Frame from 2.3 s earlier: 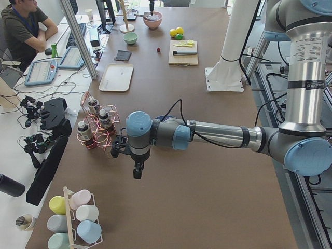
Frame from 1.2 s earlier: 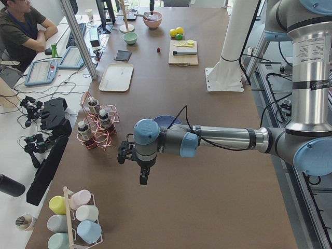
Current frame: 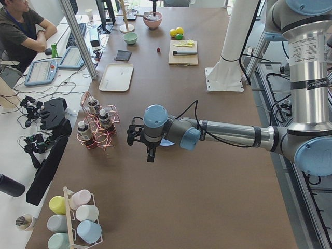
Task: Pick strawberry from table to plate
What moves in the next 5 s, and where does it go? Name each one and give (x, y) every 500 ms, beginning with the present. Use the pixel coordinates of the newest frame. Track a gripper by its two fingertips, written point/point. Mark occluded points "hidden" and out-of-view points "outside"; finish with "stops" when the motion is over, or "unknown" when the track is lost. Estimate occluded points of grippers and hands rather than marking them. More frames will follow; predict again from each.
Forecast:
blue plate: (165, 131) (165, 131) (165, 131) (165, 131) (165, 131) (165, 131) (164, 129) (159, 119) (155, 110) (158, 97) (163, 83)
left gripper: (150, 162)/(151, 159) (153, 152)/(154, 149) (155, 146)/(156, 142) (155, 147)/(155, 144) (155, 148)/(155, 145) (156, 149)/(157, 146) (157, 147)/(157, 144) (155, 137)/(156, 134) (154, 126)/(154, 124) (159, 111)/(159, 109) (164, 96)/(164, 94)
right gripper: (154, 16)/(155, 16) (155, 17)/(157, 17) (156, 18)/(158, 18) (156, 18)/(158, 18) (156, 18)/(158, 18) (156, 18)/(158, 18) (156, 18)/(157, 18) (154, 20)/(155, 19) (152, 21)/(154, 21) (155, 32)/(157, 32) (159, 45)/(160, 44)

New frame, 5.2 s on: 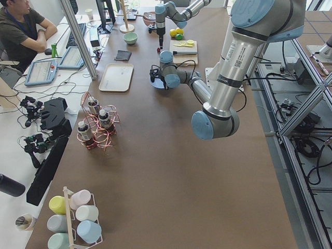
red strawberry: (158, 50) hidden hidden hidden (155, 48) (160, 59) (166, 71) (170, 80) stops
left gripper: (167, 90)/(167, 88) (170, 88)/(170, 86) (169, 90)/(169, 88) (167, 92)/(167, 90) (162, 97)/(162, 95) (151, 109)/(152, 107) (147, 115)/(148, 112) (144, 119)/(145, 116) (144, 119)/(144, 116) (137, 126)/(138, 123) (131, 149)/(129, 147)
right gripper: (160, 49)/(162, 48) (158, 52)/(160, 51) (156, 51)/(158, 50) (154, 49)/(156, 48) (154, 50)/(156, 49) (159, 60)/(161, 60) (165, 73)/(167, 72) (167, 79)/(169, 78) (163, 74)/(165, 73) (155, 43)/(157, 42) (152, 23)/(154, 22)

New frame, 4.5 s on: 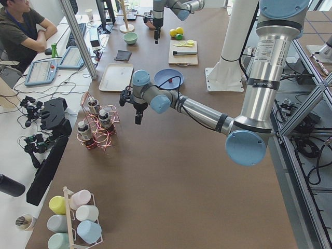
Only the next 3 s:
left gripper: (137, 125)/(139, 121) (131, 148)/(129, 145) (129, 164)/(126, 162) (131, 173)/(128, 171) stops
right gripper: (156, 44)/(157, 43) (152, 24)/(154, 23) outside outside outside outside outside

